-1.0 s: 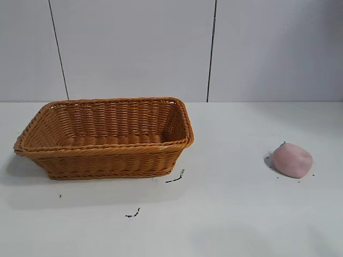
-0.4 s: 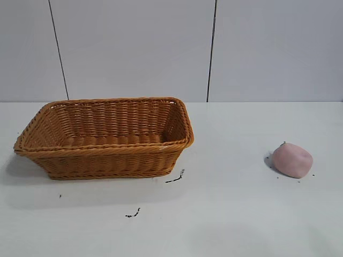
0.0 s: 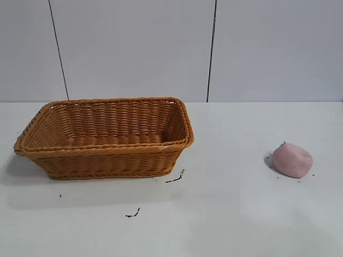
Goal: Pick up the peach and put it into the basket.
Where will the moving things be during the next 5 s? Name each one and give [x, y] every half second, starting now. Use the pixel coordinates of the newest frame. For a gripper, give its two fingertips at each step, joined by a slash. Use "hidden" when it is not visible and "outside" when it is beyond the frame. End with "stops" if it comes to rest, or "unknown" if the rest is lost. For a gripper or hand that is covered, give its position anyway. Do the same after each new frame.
pink peach: [292, 160] [292, 160] [292, 160] [292, 160] [293, 149] [296, 121] [298, 94] [228, 49] [157, 79] [126, 125] [120, 137]
black robot gripper: outside outside [304, 115]/[342, 117] [279, 144]/[333, 146] [275, 146]/[321, 148] [283, 121]/[315, 119] [292, 96]/[310, 89] [221, 52]/[238, 45] [151, 83]/[166, 75] [113, 121]/[144, 111] [128, 107]/[172, 97]

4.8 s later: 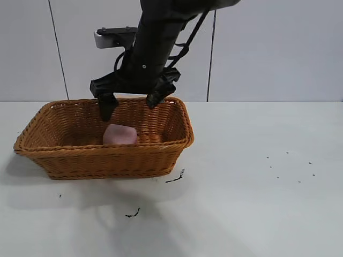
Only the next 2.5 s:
black robot gripper: [105, 121]/[151, 108] [162, 87]/[204, 81] [212, 75]/[258, 73] [263, 64]/[313, 65] outside outside

